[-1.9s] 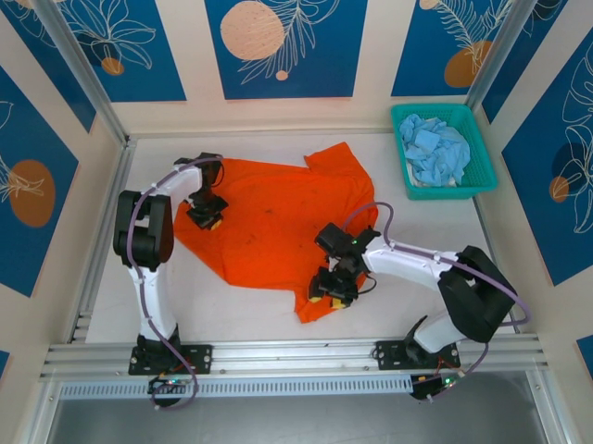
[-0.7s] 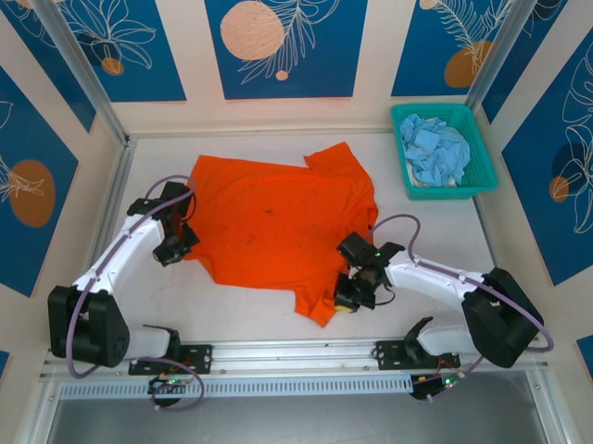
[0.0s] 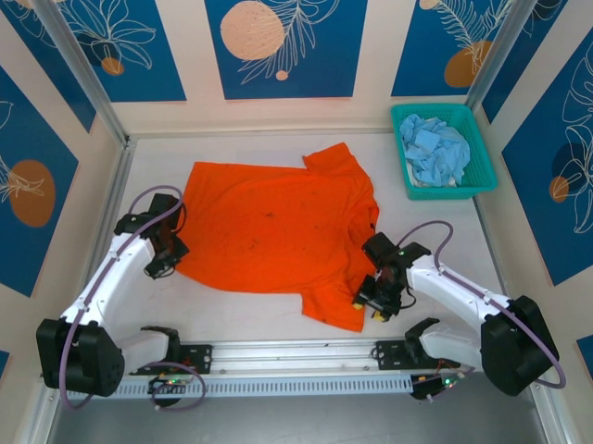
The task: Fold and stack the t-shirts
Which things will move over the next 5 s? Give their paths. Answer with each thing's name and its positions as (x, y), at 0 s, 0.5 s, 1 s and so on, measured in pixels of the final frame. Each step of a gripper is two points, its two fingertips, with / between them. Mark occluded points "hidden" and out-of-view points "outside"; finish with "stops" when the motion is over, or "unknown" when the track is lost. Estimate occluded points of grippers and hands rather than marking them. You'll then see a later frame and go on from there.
orange t-shirt: (283, 232) (283, 232) (283, 231) (283, 231) (282, 226) (282, 213) (283, 209) (283, 208) (283, 208) (281, 208) (276, 210)
robot's left gripper: (167, 264)/(167, 264) (169, 262)/(169, 262) (170, 261)/(170, 261) (167, 261)/(167, 261) (165, 240)/(165, 240) (176, 217)/(176, 217) (178, 214)/(178, 214) (162, 213)/(182, 201) (169, 249)/(189, 237) (181, 257)/(195, 248) (171, 252)/(177, 247)
robot's right gripper: (359, 307)/(373, 315) (358, 323)/(370, 329) (360, 326)/(361, 326) (359, 324)/(360, 325) (349, 280)/(350, 280) (350, 219)/(351, 220) (355, 203)/(355, 204) (346, 192)/(362, 201) (360, 244)/(377, 257) (360, 257)/(374, 267) (367, 263)/(376, 269)

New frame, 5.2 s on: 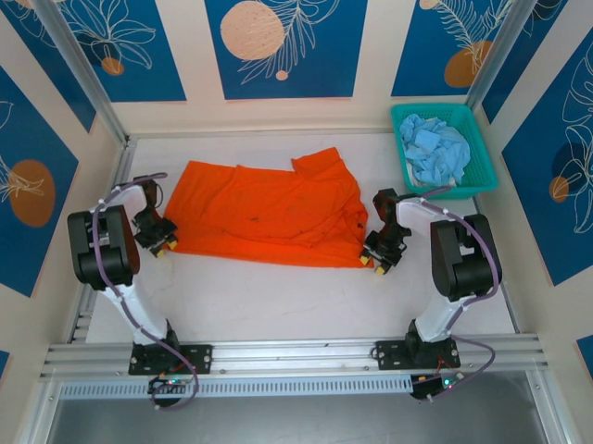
orange t-shirt: (273, 212) (273, 213) (273, 213) (276, 217) (281, 228) stops
robot's left gripper: (163, 254)/(170, 249) (157, 241)/(172, 230) (182, 240)/(196, 234) (180, 261)/(193, 255) (171, 265)/(188, 256) (280, 225)/(300, 231) (329, 256)/(342, 267) (324, 255)/(335, 265) (325, 255)/(325, 255) (319, 246)/(324, 250) (327, 251)/(334, 258)
robot's right gripper: (367, 264)/(378, 271) (369, 254)/(381, 264) (348, 252)/(351, 255) (357, 269)/(361, 272) (363, 267)/(375, 279) (363, 257)/(376, 268) (365, 265)/(376, 276) (365, 267)/(375, 278) stops

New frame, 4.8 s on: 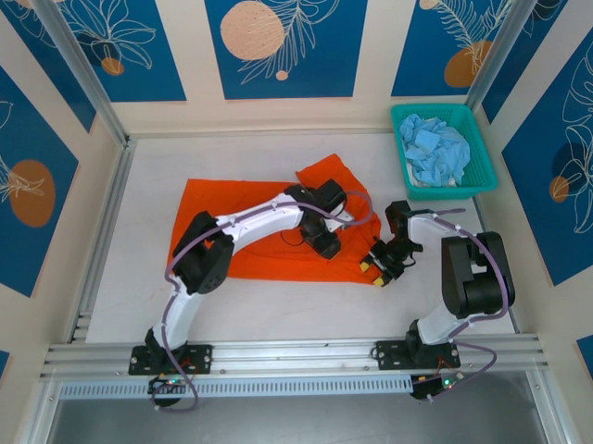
robot's left gripper: (324, 248)/(332, 255) (324, 252)/(333, 261) (321, 257)/(330, 266) (322, 260)/(326, 264) (325, 258)/(325, 258) (319, 246)/(319, 246) (309, 234)/(309, 234) (293, 218)/(306, 224) (228, 210)/(247, 211) (196, 261)/(210, 254) (186, 273)/(201, 264)
robot's right gripper: (365, 271)/(374, 281) (365, 271)/(374, 281) (365, 271)/(374, 281) (365, 271)/(374, 281) (365, 271)/(374, 281) (365, 271)/(374, 281) (365, 271)/(374, 281) (364, 271)/(373, 280) (371, 260)/(382, 270) (351, 264)/(361, 272) (352, 275)/(362, 283)

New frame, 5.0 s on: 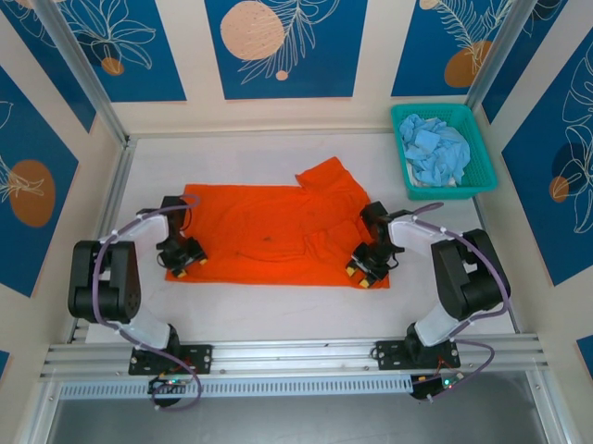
robot's left gripper: (186, 273)/(201, 264) (181, 293)/(196, 282) (166, 250)/(189, 232) (178, 200)/(196, 186) (180, 192)/(195, 181) (184, 194)/(198, 185) (185, 194)/(199, 186) (186, 194)/(198, 187) (190, 192)/(199, 187) (201, 189)/(201, 189) (192, 191)/(207, 184)
robot's right gripper: (352, 275)/(361, 283) (355, 286)/(365, 294) (355, 251)/(372, 263) (344, 178)/(362, 188) (337, 156)/(353, 161) (338, 162)/(352, 166) (335, 163)/(345, 166) (336, 165)/(340, 166) stops

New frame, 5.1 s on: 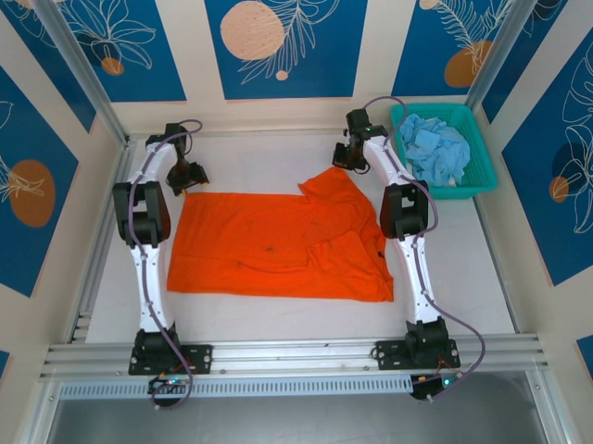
orange t-shirt: (283, 242) (283, 242) (283, 242) (283, 242) (282, 244) (280, 250) (280, 258) (280, 259) (280, 260) (278, 258) (275, 256)
robot's left gripper: (187, 193)/(203, 186) (185, 195)/(195, 191) (192, 193)/(192, 193) (196, 192)/(196, 192) (193, 190)/(193, 190) (182, 202)/(182, 202) (174, 218)/(174, 218) (156, 227)/(170, 218) (192, 214)/(206, 208) (187, 223)/(200, 216) (170, 225)/(185, 214)
robot's right gripper: (338, 165)/(339, 165) (338, 167)/(339, 167) (338, 167)/(339, 167) (340, 166)/(341, 166) (352, 177)/(353, 177) (358, 202)/(359, 202) (367, 232)/(368, 232) (370, 266)/(379, 270) (378, 241)/(383, 245) (362, 228)/(366, 231) (362, 216)/(374, 224)

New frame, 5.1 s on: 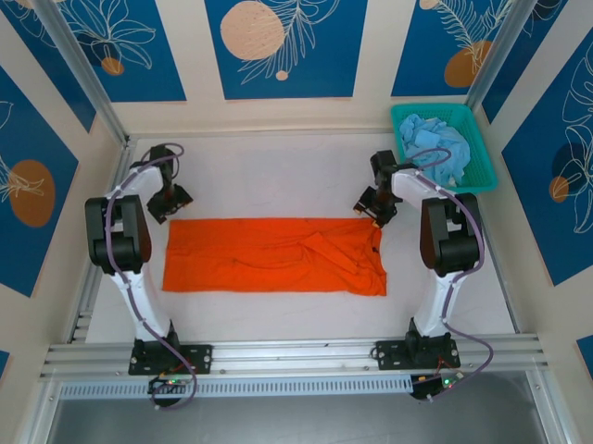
orange t-shirt: (274, 255) (274, 255) (274, 255) (274, 255) (274, 255) (274, 255) (274, 254) (272, 253) (272, 253) (272, 243) (256, 218)
robot's left gripper: (167, 219)/(184, 207) (226, 198)/(245, 189) (282, 223)/(296, 219) (281, 223)/(296, 218) (279, 224)/(295, 219) (279, 224)/(295, 219) (277, 222)/(295, 218) (277, 220)/(295, 216) (275, 216)/(297, 212) (235, 208)/(260, 204) (218, 245)/(243, 243)
robot's right gripper: (360, 213)/(373, 222) (332, 217)/(347, 223) (320, 224)/(333, 229) (314, 230)/(323, 233) (313, 236)/(315, 237) (302, 261)/(311, 262) (316, 250)/(329, 256) (328, 263)/(332, 265) (341, 256)/(351, 262) (336, 226)/(345, 233) (301, 166)/(314, 176)

